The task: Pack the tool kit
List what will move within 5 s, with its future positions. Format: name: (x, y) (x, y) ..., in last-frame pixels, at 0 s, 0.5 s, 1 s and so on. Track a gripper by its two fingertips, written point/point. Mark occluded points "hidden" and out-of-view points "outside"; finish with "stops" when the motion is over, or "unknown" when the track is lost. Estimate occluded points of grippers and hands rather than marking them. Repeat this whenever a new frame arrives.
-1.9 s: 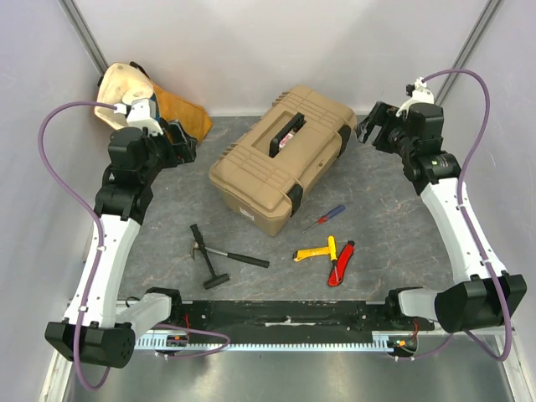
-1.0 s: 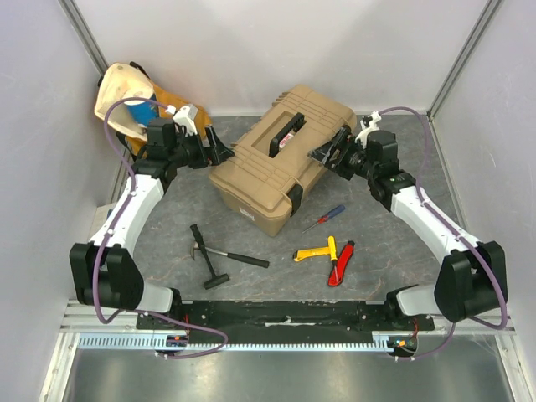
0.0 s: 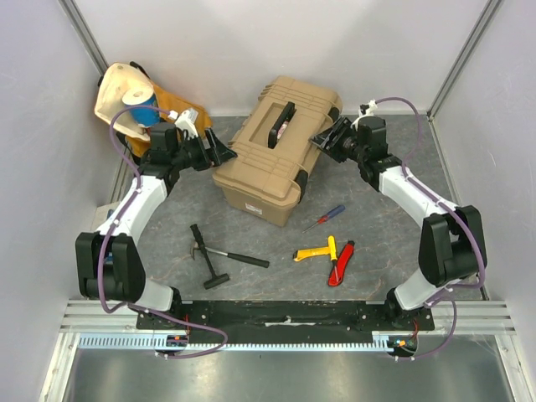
robot's left gripper: (219, 159)/(236, 154) (214, 165)/(235, 161) (223, 172)/(239, 168) (226, 176)/(241, 171) (225, 178)/(239, 169) (222, 171)/(237, 160) (227, 167)/(241, 157) (231, 165)/(243, 155) (232, 164)/(245, 155) (232, 164)/(245, 155) (223, 163)/(236, 155)
robot's right gripper: (311, 139)/(321, 146) (324, 162)/(342, 174) (317, 184)/(326, 197) (321, 183)/(323, 199) (327, 189)/(321, 210) (321, 182)/(314, 204) (316, 177)/(306, 199) (318, 180)/(312, 191) (318, 188)/(315, 195) (318, 187)/(314, 203) (308, 170)/(314, 186)

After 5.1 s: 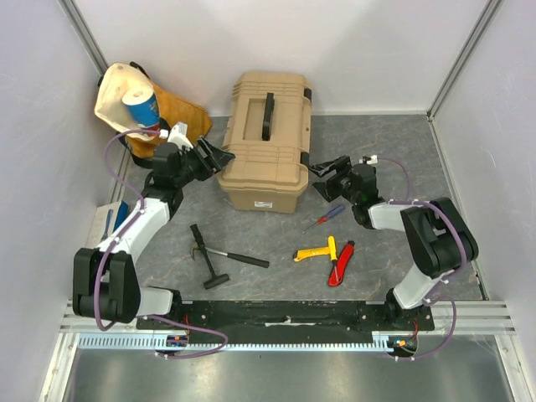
tan plastic toolbox: (265, 142) (256, 147) (253, 151) stops
robot's left gripper: (222, 164)/(235, 156) (214, 174)/(228, 166) (207, 174)/(227, 163) (209, 173)/(228, 162) (210, 174)/(228, 163) (207, 174)/(224, 164) (206, 175)/(224, 164) (207, 173)/(225, 163) (207, 172)/(226, 162) (206, 172)/(226, 162) (201, 144)/(225, 136)
robot's right gripper: (306, 167)/(312, 184) (299, 166)/(295, 185) (297, 173)/(291, 189) (298, 173)/(293, 187) (299, 175)/(296, 184) (299, 174)/(297, 181) (301, 172)/(301, 178) (304, 173)/(306, 177) (305, 163)/(322, 176) (303, 152)/(324, 159) (281, 149)/(296, 151)

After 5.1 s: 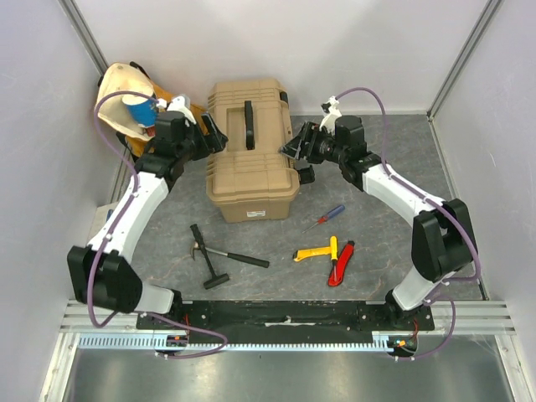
tan plastic toolbox: (252, 151) (246, 153) (234, 178) stops
robot's left gripper: (202, 146)/(225, 138) (204, 154)/(224, 148) (188, 178)/(211, 171) (186, 147)/(211, 137) (197, 154)/(217, 143) stops
robot's right gripper: (281, 150)/(295, 151) (273, 165)/(283, 161) (260, 193)/(272, 186) (300, 134)/(315, 143) (292, 132)/(292, 149) (289, 125)/(285, 142) (282, 132)/(276, 150) (281, 135)/(276, 147) (283, 136)/(280, 146) (287, 138)/(287, 145) (288, 136)/(294, 145)

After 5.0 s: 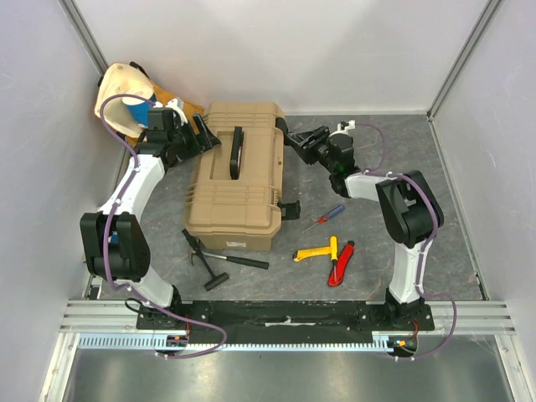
robot's right gripper: (289, 136)/(293, 145) (293, 134)/(305, 145) (282, 112)/(297, 118) (278, 122)/(291, 125) (283, 121)/(292, 122) (303, 121)/(324, 132) (301, 129)/(308, 147) (296, 119)/(297, 138) (284, 115)/(298, 129) (282, 120)/(301, 128) (291, 121)/(310, 129)

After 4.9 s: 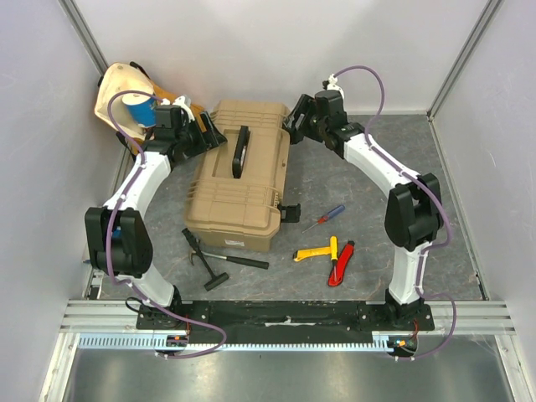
tan plastic toolbox: (239, 175) (240, 175) (236, 177) (236, 177) (236, 177) (235, 176) (235, 171) (232, 164) (224, 160) (219, 156) (228, 146)
black tool tray: hidden hidden hidden hidden hidden hidden hidden (240, 146) (236, 144) (236, 143) (248, 133)
robot's left gripper: (204, 149)/(223, 140) (205, 148)/(225, 140) (197, 151)/(218, 141) (211, 121)/(232, 118) (227, 144)/(245, 144) (233, 150)/(239, 150) (226, 138)/(232, 138) (208, 129)/(213, 127) (184, 119)/(186, 116) (172, 117)/(172, 113) (178, 119)/(178, 114)
robot's right gripper: (288, 120)/(308, 128) (310, 122)/(330, 132) (317, 126)/(339, 136) (316, 133)/(337, 143) (316, 137)/(338, 146) (316, 138)/(337, 147) (296, 145)/(319, 147) (270, 166)/(293, 163) (262, 184)/(286, 179) (261, 181)/(283, 179) (288, 163)/(309, 167)

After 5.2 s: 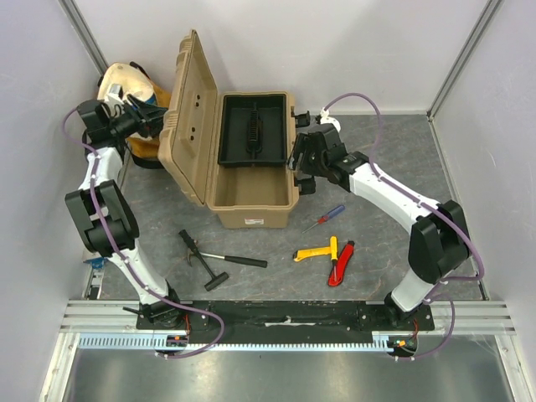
black tool tray: (253, 130) (257, 129) (257, 129) (257, 129) (257, 129) (258, 123) (321, 96) (391, 132) (393, 165) stops
robot's left gripper: (171, 118)/(171, 109) (141, 107)/(144, 90) (129, 113)/(147, 97) (136, 130)/(160, 117) (135, 131)/(159, 120) (137, 128)/(162, 117) (143, 123)/(167, 114) (161, 112)/(184, 107) (164, 111)/(187, 106) (164, 111)/(186, 106) (158, 114)/(182, 106)
robot's right gripper: (291, 161)/(313, 165) (302, 106)/(332, 113) (250, 126)/(275, 123) (253, 128)/(272, 126) (254, 133)/(263, 132) (256, 128)/(265, 127) (298, 84)/(309, 85) (391, 139)/(400, 142) (387, 168)/(395, 172) (376, 153)/(400, 164) (293, 160)/(317, 149)

